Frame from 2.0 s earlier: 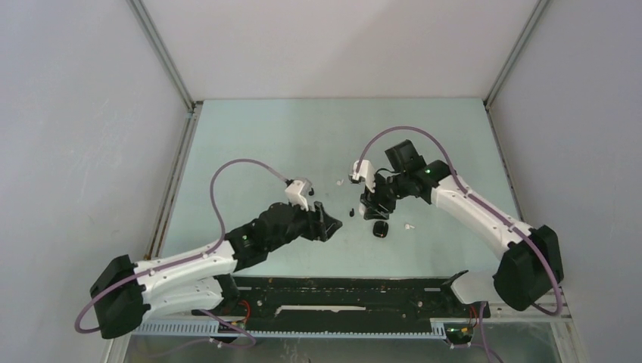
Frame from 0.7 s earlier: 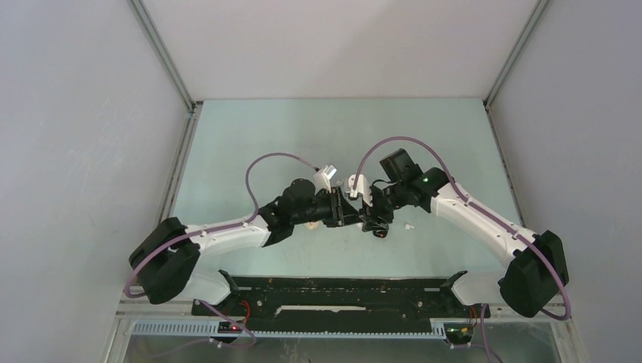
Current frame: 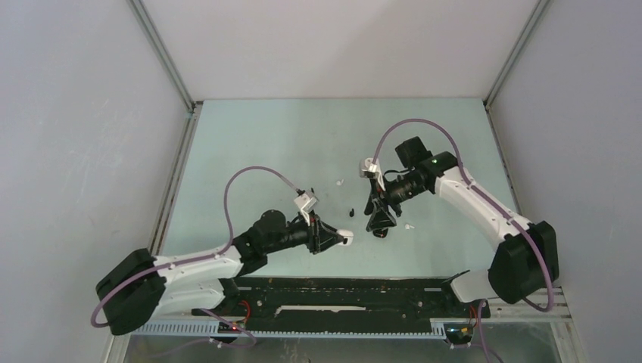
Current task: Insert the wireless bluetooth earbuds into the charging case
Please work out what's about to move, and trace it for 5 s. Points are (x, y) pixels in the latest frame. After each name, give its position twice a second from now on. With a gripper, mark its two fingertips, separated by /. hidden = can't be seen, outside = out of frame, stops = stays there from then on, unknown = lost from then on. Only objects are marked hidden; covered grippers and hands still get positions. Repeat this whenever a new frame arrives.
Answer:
white charging case: (345, 237) (350, 237) (352, 239) (353, 239) (352, 240) (352, 243) (353, 243) (354, 241) (356, 238) (361, 240) (356, 236)
robot's left gripper: (340, 234)/(343, 237) (345, 234)/(347, 239) (351, 239)/(352, 244) (351, 239)/(352, 243) (351, 238)/(353, 247) (354, 247)/(356, 253) (356, 248)/(357, 252) (358, 247)/(359, 251) (360, 242)/(361, 246) (362, 247)/(362, 251) (357, 245)/(358, 250)
robot's right gripper: (366, 228)/(364, 214) (363, 239)/(358, 228) (360, 241)/(358, 237) (359, 245)/(357, 242) (360, 243)/(359, 239) (361, 245)/(359, 240) (361, 246)/(360, 241) (361, 247)/(359, 238) (360, 238)/(360, 230) (360, 232)/(359, 224) (381, 206)/(383, 184)

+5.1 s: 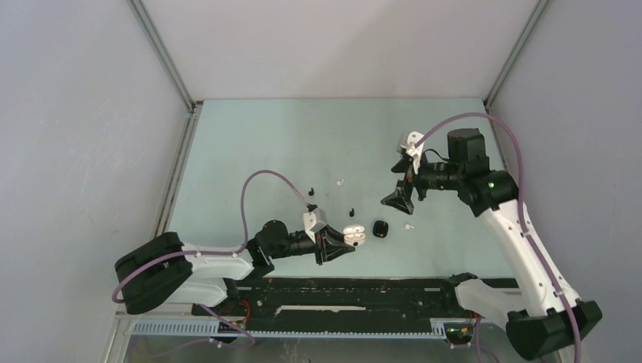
white charging case: (354, 235) (334, 229) (322, 230) (323, 233) (324, 235) (324, 235) (324, 235) (329, 233) (343, 208) (354, 190) (357, 187)
robot's left gripper: (354, 243)/(355, 247) (335, 235)/(337, 239) (324, 237)/(326, 240) (324, 240)/(326, 243) (324, 242)/(327, 245) (325, 242)/(327, 246) (325, 243)/(327, 246) (330, 243)/(332, 246) (351, 211)/(354, 215) (355, 198)/(358, 202) (359, 192)/(363, 196)
robot's right gripper: (381, 200)/(391, 171) (376, 184)/(381, 177) (383, 199)/(388, 192) (402, 222)/(408, 211) (404, 225)/(408, 216) (404, 228)/(407, 220) (406, 227)/(407, 224) (400, 210)/(402, 206) (390, 175)/(392, 172) (386, 172)/(389, 168) (382, 170)/(385, 167)

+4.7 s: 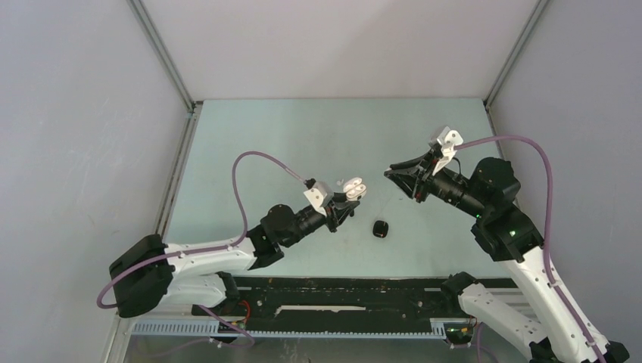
white earbud: hidden hidden (370, 180) (369, 180) (367, 180) (367, 180) (367, 180) (366, 181) (364, 182) (362, 186) (351, 188)
robot's right gripper: (385, 170)/(388, 166) (379, 172)/(382, 168) (372, 176)/(375, 172) (370, 176)/(373, 172) (369, 177)/(371, 173) (368, 178)/(371, 174) (369, 177)/(372, 173) (369, 178)/(371, 173) (363, 185)/(372, 171) (372, 169)/(387, 149) (386, 165)/(405, 149)

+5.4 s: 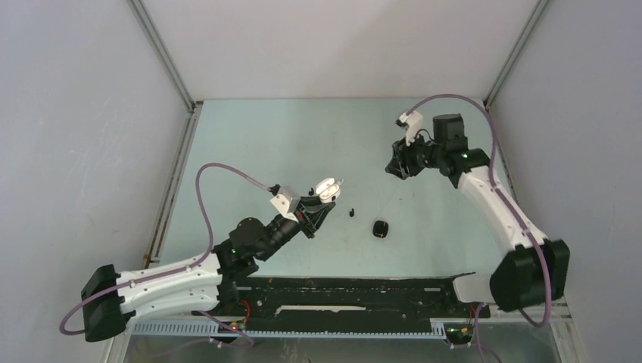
white charging case: (327, 190) (313, 196) (314, 199) (315, 200) (313, 201) (312, 201) (312, 201) (314, 202) (317, 203) (323, 204) (332, 203)
white earbud: (331, 189) (317, 195) (318, 198) (319, 199) (317, 200) (316, 200) (317, 200) (318, 201) (321, 202) (327, 203) (336, 203)
white earbud: (339, 183) (339, 183) (339, 183) (339, 184) (338, 186) hidden hidden (335, 187) hidden (355, 184) (368, 174)
robot's left gripper: (330, 198)/(334, 201) (316, 204)/(319, 208) (316, 208)/(319, 211) (316, 209)/(320, 212) (316, 209)/(320, 212) (314, 209)/(318, 212) (315, 209)/(318, 213) (316, 210)/(319, 213) (316, 211)/(320, 214) (326, 213)/(330, 216) (332, 210)/(336, 213)
robot's right gripper: (386, 169)/(393, 162) (357, 174)/(360, 170) (343, 171)/(347, 166) (343, 180)/(346, 174) (343, 186)/(346, 180) (338, 188)/(341, 182) (335, 187)/(338, 181) (335, 185)/(337, 182) (345, 198)/(347, 195) (352, 177)/(354, 175) (374, 166)/(376, 163)

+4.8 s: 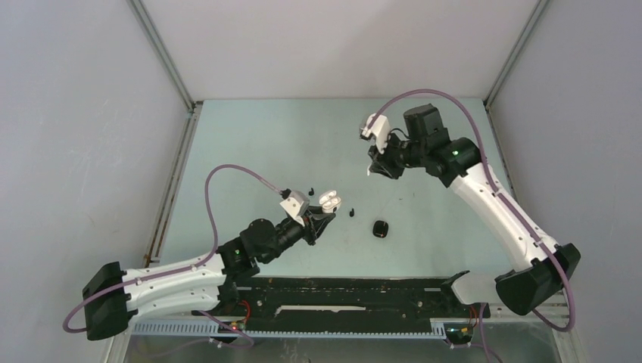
white charging case: (329, 202) (339, 205) (349, 209) (351, 213) (350, 212) (350, 210) (350, 209) (350, 210) (349, 213) stops
white earbud: (333, 202) (344, 205) (354, 209) hidden hidden hidden hidden hidden hidden hidden (351, 212)
white earbud: (368, 171) (367, 179) (363, 187) (350, 200) (344, 206) (344, 206) (346, 206) (345, 209) (344, 213) stops
robot's left gripper: (331, 209)/(334, 213) (340, 213)/(343, 216) (350, 217)/(352, 222) (352, 222)/(355, 227) (354, 218)/(356, 223) (355, 217)/(357, 222) (355, 217)/(357, 222) (355, 217)/(357, 222) (353, 221)/(355, 225) stops
robot's right gripper: (370, 168)/(372, 165) (375, 161)/(376, 156) (362, 187)/(363, 183) (348, 201)/(348, 197) (343, 206)/(343, 202) (345, 204)/(345, 200) (347, 207)/(347, 203) (345, 210)/(346, 206) (345, 214)/(344, 210) (347, 222)/(345, 212) (353, 227)/(351, 203)

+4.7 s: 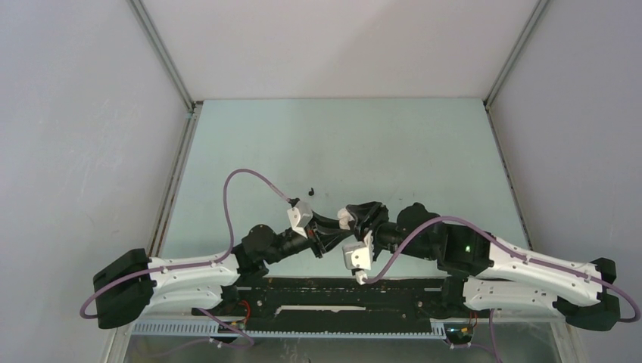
white charging case: (347, 218) (346, 212) (348, 214) (354, 222) (361, 224) (364, 212) (367, 200) (367, 195) (367, 199) stops
white earbud: hidden (351, 212) (353, 214) (358, 221) (364, 228) hidden hidden hidden hidden hidden hidden
white earbud: (343, 219) (342, 214) (344, 217) (350, 223) (357, 229) hidden hidden hidden hidden hidden hidden
robot's left gripper: (350, 224)/(352, 229) (349, 219)/(351, 223) (348, 222)/(351, 226) (353, 233)/(355, 238) (367, 236)/(368, 241) (364, 225)/(366, 229) (364, 212)/(367, 214) (374, 204)/(377, 204) (365, 210)/(372, 208) (339, 208)/(356, 210) (309, 215)/(331, 218)
robot's right gripper: (348, 222)/(345, 208) (366, 216)/(369, 190) (390, 205)/(396, 188) (373, 223)/(372, 204) (365, 235)/(361, 214) (380, 237)/(375, 211) (389, 206)/(398, 188) (394, 197)/(409, 179) (395, 196)/(411, 179) (396, 197)/(412, 179) (390, 209)/(400, 191)

